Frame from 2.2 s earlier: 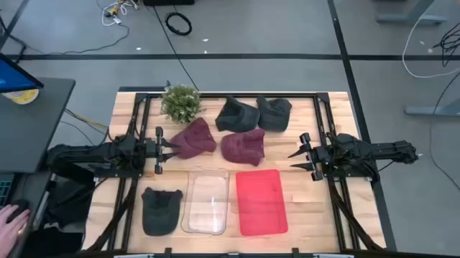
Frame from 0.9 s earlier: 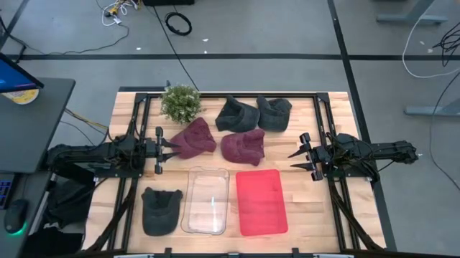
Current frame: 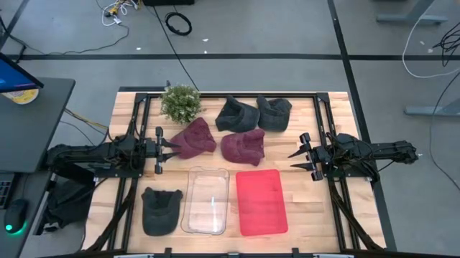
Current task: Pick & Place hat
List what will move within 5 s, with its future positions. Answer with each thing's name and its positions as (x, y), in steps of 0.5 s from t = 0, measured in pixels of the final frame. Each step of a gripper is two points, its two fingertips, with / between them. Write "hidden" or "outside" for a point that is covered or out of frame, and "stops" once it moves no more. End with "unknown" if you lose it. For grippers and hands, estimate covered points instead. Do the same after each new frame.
robot's right gripper: (291, 166)/(288, 158) (291, 166)/(288, 158) (291, 166)/(288, 158) (291, 166)/(288, 158) (291, 166)/(288, 158) (291, 166)/(288, 158) (290, 164)/(288, 156) (352, 136)/(352, 125) (367, 135)/(370, 125) (347, 112)/(349, 101) (285, 120)/(286, 109)

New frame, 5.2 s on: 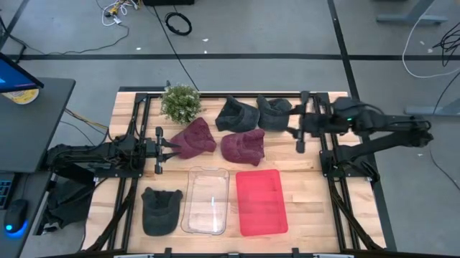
maroon cap: (243, 147) (243, 147) (243, 147) (243, 147) (243, 147) (243, 147) (241, 148) (237, 137) (241, 133) (249, 139) (251, 163)
robot's right gripper: (271, 126)/(272, 116) (255, 137)/(254, 128) (254, 140)/(252, 132) (249, 145)/(245, 139) (246, 140)/(242, 135) (243, 144)/(239, 140) (240, 144)/(237, 141) (239, 129)/(239, 129) (252, 120)/(252, 120) (259, 133)/(259, 133) (262, 158)/(262, 158)

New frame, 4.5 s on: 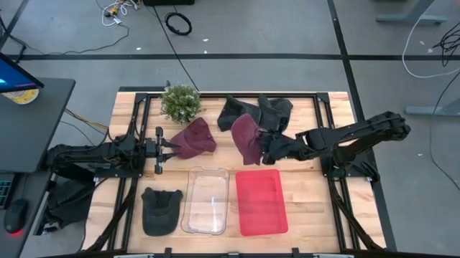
maroon cap: (249, 139) (251, 163) (255, 184) (258, 194) (260, 197) stops
robot's right gripper: (259, 133)/(259, 133) (262, 158)/(262, 158) (267, 181)/(267, 181) (268, 188)/(268, 188) (266, 190)/(267, 187) (265, 190)/(267, 186) (262, 173)/(264, 168) (262, 148)/(264, 143) (266, 132)/(270, 124) (269, 115)/(274, 106) (271, 110)/(276, 103)

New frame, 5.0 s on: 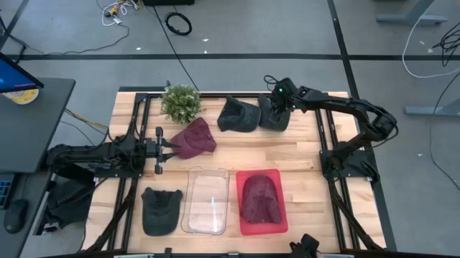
black cap: (275, 114) (275, 114) (276, 112) (274, 117) (271, 123) (266, 132) (251, 151) (236, 168) (220, 181) (211, 187) (207, 187)
robot's right gripper: (271, 110)/(276, 103) (270, 115)/(275, 108) (273, 112)/(274, 110) (273, 111)/(274, 111) (274, 116)/(274, 116) (266, 132)/(266, 132) (257, 152)/(257, 152) (245, 173)/(244, 173) (229, 190)/(229, 190) (213, 191)/(213, 190) (210, 190)/(210, 189)

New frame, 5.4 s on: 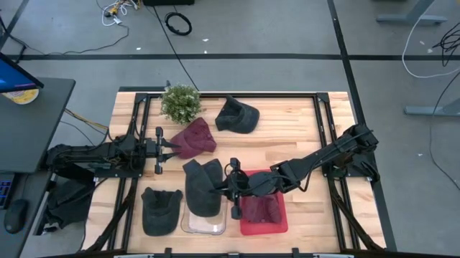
black cap: (203, 187) (210, 192) (216, 197) (218, 199) (218, 199) (218, 199) (218, 199) (218, 199) (216, 198) (212, 199) (208, 201)
robot's right gripper: (210, 191)/(210, 189) (211, 194)/(211, 187) (220, 194)/(220, 186) (230, 196)/(229, 189) (223, 198)/(221, 191) (222, 199)/(220, 192) (219, 198)/(217, 191) (218, 201)/(217, 194) (216, 197)/(216, 196) (209, 195)/(209, 195) (209, 199)/(209, 199)

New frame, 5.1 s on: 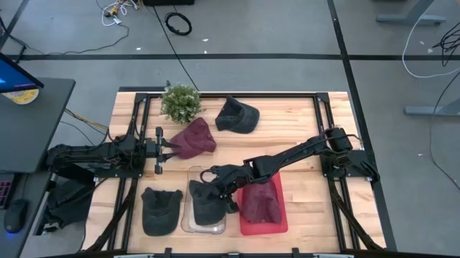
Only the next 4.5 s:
black cap: (208, 201) (208, 199) (208, 199) (210, 196) (212, 195) stops
clear plastic container: (206, 200) (207, 197) (207, 196) (209, 194) stops
robot's right gripper: (208, 199)/(208, 199) (211, 198)/(211, 198) (211, 199)/(210, 195) (211, 198)/(210, 191) (215, 194)/(215, 188) (219, 191)/(219, 184) (224, 181)/(224, 174) (228, 168)/(226, 160) (234, 141)/(234, 134) (237, 125)/(237, 118)

